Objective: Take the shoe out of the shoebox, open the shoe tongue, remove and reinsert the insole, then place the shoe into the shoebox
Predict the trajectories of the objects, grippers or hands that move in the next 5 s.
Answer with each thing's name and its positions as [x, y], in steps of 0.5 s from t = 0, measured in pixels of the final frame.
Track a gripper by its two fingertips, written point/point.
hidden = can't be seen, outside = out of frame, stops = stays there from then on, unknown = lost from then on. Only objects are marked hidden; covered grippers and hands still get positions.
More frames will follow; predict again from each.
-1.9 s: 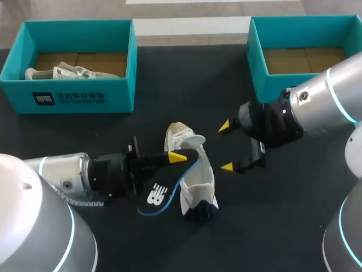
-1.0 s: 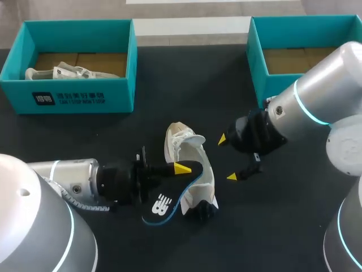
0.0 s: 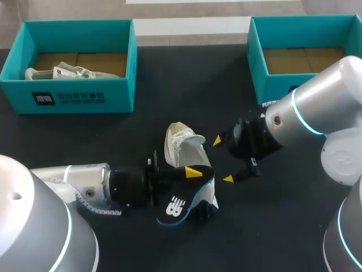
black insole with blue edge: [185, 195] [189, 189] [192, 189] [192, 185] [191, 183] [193, 185] [192, 175] [192, 186] [192, 184] [192, 177] [192, 173]
robot's left gripper: [202, 178]/[202, 180] [205, 175]/[205, 177] [206, 176]/[206, 178] [204, 174]/[204, 176] [201, 172]/[201, 174] [203, 169]/[203, 174] [204, 168]/[204, 173] [199, 172]/[200, 180] [197, 181]/[198, 183] [197, 175]/[197, 177] [196, 168]/[197, 175]

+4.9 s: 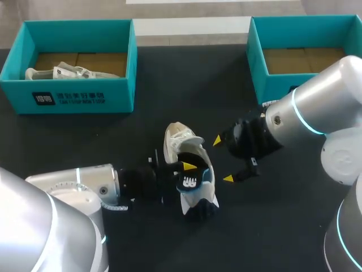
black insole with blue edge: [192, 173] [192, 176] [192, 173] [192, 167] [192, 165] stops
robot's left gripper: [195, 170]/[196, 173] [194, 166]/[196, 179] [191, 180]/[192, 182] [190, 174]/[191, 175] [192, 162]/[194, 175] [189, 177]/[190, 180] [193, 178]/[193, 179] [191, 176]/[191, 177] [189, 176]/[189, 177] [188, 173]/[188, 174] [194, 165]/[194, 176]

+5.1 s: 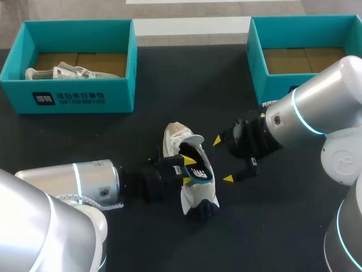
robot's left gripper: [194, 165]/[194, 176] [198, 176]/[197, 183] [194, 177]/[194, 178] [195, 170]/[193, 180] [190, 164]/[188, 180] [194, 164]/[192, 180] [190, 161]/[185, 177] [196, 157]/[185, 173] [198, 147]/[173, 168] [198, 146]/[169, 163] [197, 147]/[167, 163]
robot's right gripper: [226, 179]/[217, 149] [226, 179]/[217, 149] [226, 179]/[217, 149] [226, 179]/[217, 149] [226, 179]/[217, 149] [226, 179]/[217, 149] [226, 179]/[217, 149] [226, 179]/[217, 149] [246, 175]/[236, 146] [274, 157]/[262, 128] [294, 135]/[282, 106]

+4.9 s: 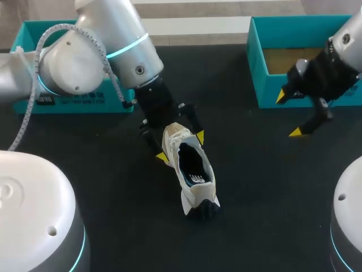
robot's left gripper: [199, 146]/[169, 162] [192, 157]/[173, 165] [190, 171]/[189, 171] [191, 175]/[191, 175] [197, 182]/[196, 182] [198, 189]/[197, 189] [202, 185]/[202, 185] [199, 196]/[199, 196] [198, 194]/[197, 194] [195, 167]/[194, 167] [196, 161]/[182, 166]

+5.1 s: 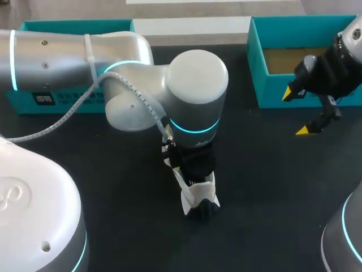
robot's left gripper: [198, 161]/[179, 168] [203, 159]/[173, 169] [202, 145]/[171, 154] [197, 134]/[168, 141] [192, 139]/[176, 143] [193, 143]/[177, 146] [192, 152]/[177, 155] [196, 150]/[182, 153] [197, 162]/[184, 165] [195, 157]/[182, 164] [192, 148]/[171, 172]

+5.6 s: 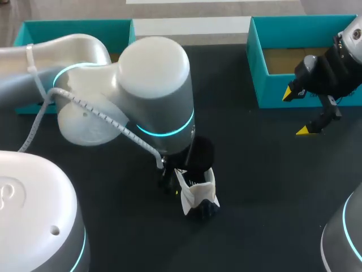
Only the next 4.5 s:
white sneaker: [192, 172] [192, 172] [192, 172] [191, 171] [190, 170] [188, 168] [185, 163] [178, 142] [176, 131] [175, 125]
robot's left gripper: [182, 161]/[174, 192] [183, 162]/[184, 195] [194, 173]/[198, 206] [199, 188]/[205, 211] [201, 199]/[206, 215] [202, 208]/[204, 213] [195, 206]/[196, 211] [196, 182]/[197, 187] [190, 166]/[192, 171] [192, 166]/[194, 171]

